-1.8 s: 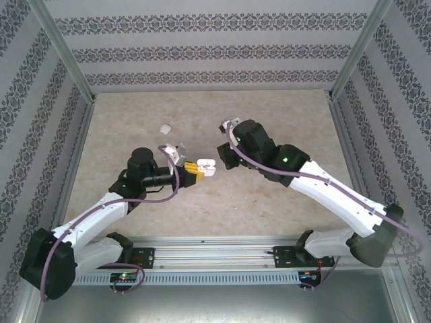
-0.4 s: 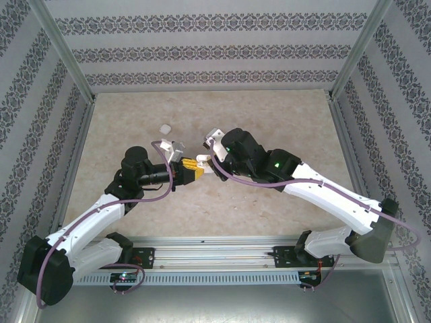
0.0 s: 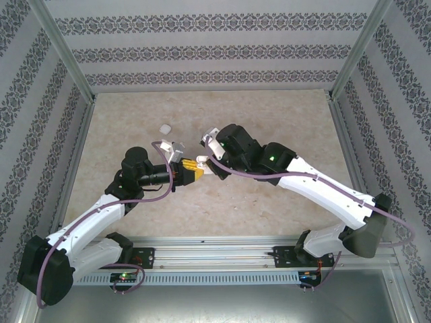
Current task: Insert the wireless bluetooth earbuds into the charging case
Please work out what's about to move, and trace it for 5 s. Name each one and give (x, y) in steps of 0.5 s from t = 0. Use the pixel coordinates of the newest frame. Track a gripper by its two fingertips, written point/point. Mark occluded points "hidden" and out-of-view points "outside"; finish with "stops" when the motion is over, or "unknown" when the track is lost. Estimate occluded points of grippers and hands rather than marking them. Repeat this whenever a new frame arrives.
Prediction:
robot's right gripper: (209, 161)/(212, 159) (206, 162)/(211, 158) (205, 161)/(213, 156) (205, 159)/(214, 154) (207, 155)/(217, 151) (213, 149)/(221, 147) (209, 154)/(219, 151) (208, 156)/(218, 152) (210, 155)/(215, 153) (212, 154)/(216, 153) (211, 159)/(218, 156)

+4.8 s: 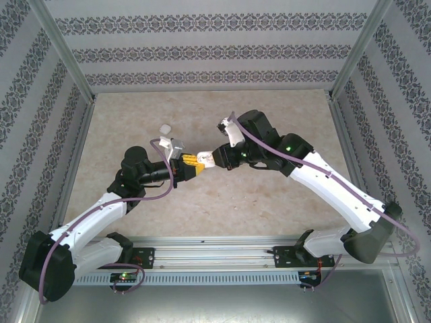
white rectangular charging case: (206, 159) (207, 160) (207, 161) (208, 162) (210, 162) (213, 158) (222, 150) (229, 145) stops
robot's left gripper: (202, 162)/(203, 164) (202, 162)/(203, 164) (202, 163)/(203, 165) (204, 163)/(205, 165) (205, 164)/(206, 166) (207, 160)/(208, 162) (216, 143)/(218, 144) (225, 145)/(227, 145) (217, 144)/(226, 148) (180, 117)/(192, 118) (164, 120)/(178, 121)
robot's right gripper: (213, 157)/(217, 156) (209, 159)/(219, 155) (208, 159)/(217, 155) (211, 155)/(224, 150) (220, 147)/(233, 143) (215, 150)/(226, 149) (243, 152)/(254, 155) (251, 153)/(262, 159) (250, 151)/(260, 156) (237, 151)/(248, 154) (226, 153)/(236, 157)

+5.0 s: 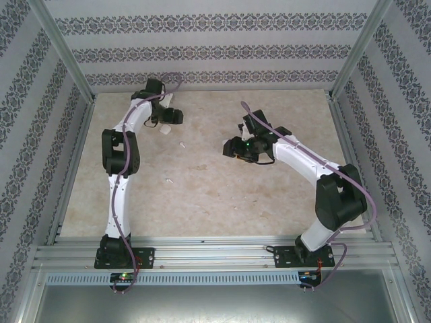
white rounded charging case: (165, 129) (165, 130) (166, 132) hidden (194, 150) (198, 153) (201, 155) (200, 153) (199, 152) (199, 152) (198, 147)
robot's left gripper: (164, 120)/(178, 121) (162, 129)/(177, 131) (162, 133)/(173, 135) (166, 138)/(173, 140) (181, 136)/(186, 140) (197, 155)/(201, 161) (201, 156)/(204, 161) (197, 153)/(204, 165) (190, 147)/(191, 154) (195, 143)/(193, 149) (198, 149)/(197, 153)
robot's right gripper: (226, 153)/(236, 157) (225, 153)/(236, 157) (225, 154)/(235, 157) (224, 152)/(235, 156) (214, 146)/(224, 150) (202, 152)/(212, 155) (201, 156)/(208, 159) (203, 157)/(206, 158) (202, 152)/(204, 151) (202, 151)/(203, 150) (201, 147)/(203, 147)

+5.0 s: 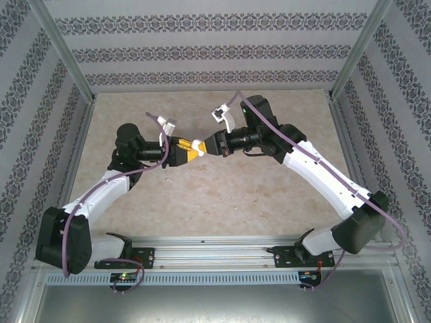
white rounded charging case: (198, 147) (194, 150) (190, 153) (179, 152) (156, 148) (141, 153) (140, 157) (141, 158) (144, 157) (162, 152) (188, 145)
robot's left gripper: (198, 149)/(197, 153) (194, 152)/(194, 155) (186, 158)/(187, 160) (181, 154)/(181, 156) (157, 150)/(158, 150) (140, 158)/(142, 157) (140, 160)/(142, 160) (141, 161)/(143, 161) (142, 162)/(144, 161) (160, 155)/(161, 155) (189, 150)/(190, 151)
robot's right gripper: (201, 147)/(203, 147) (199, 149)/(200, 148) (193, 145)/(198, 145) (194, 144)/(201, 145) (188, 161)/(197, 160) (161, 175)/(169, 172) (165, 179)/(170, 177) (167, 181)/(171, 179) (168, 181)/(170, 180) (196, 166)/(197, 165) (211, 135)/(213, 135)

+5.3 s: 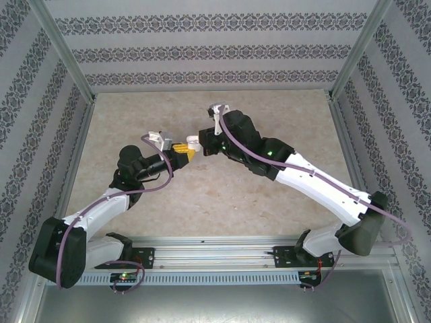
robot's right gripper: (201, 133)/(202, 133) (190, 131)/(190, 131) (188, 133)/(188, 133) (187, 132)/(188, 132) (188, 131)/(189, 131) (191, 134)/(191, 134) (193, 134)/(193, 134) (192, 140)/(193, 140) (191, 147)/(201, 145) (207, 127)/(214, 127) (200, 138)/(202, 138)

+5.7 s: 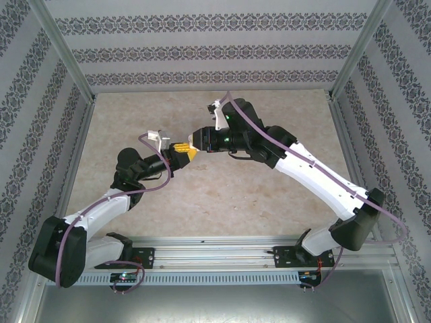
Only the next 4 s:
white rounded charging case: (194, 143) (192, 143) (191, 145) (191, 146) (191, 146) (191, 147) (187, 148) (173, 147) (167, 153)
robot's left gripper: (194, 148)/(195, 149) (190, 147)/(191, 149) (190, 149)/(191, 150) (190, 150)/(191, 152) (190, 150)/(191, 152) (190, 150)/(191, 152) (185, 155)/(186, 156) (171, 152)/(172, 153) (166, 160)/(167, 161)
robot's right gripper: (193, 140)/(199, 140) (193, 141)/(203, 140) (190, 140)/(197, 140) (187, 142)/(195, 142) (184, 142)/(194, 141) (184, 142)/(194, 141) (189, 139)/(200, 138) (192, 136)/(203, 135) (175, 132)/(186, 130)

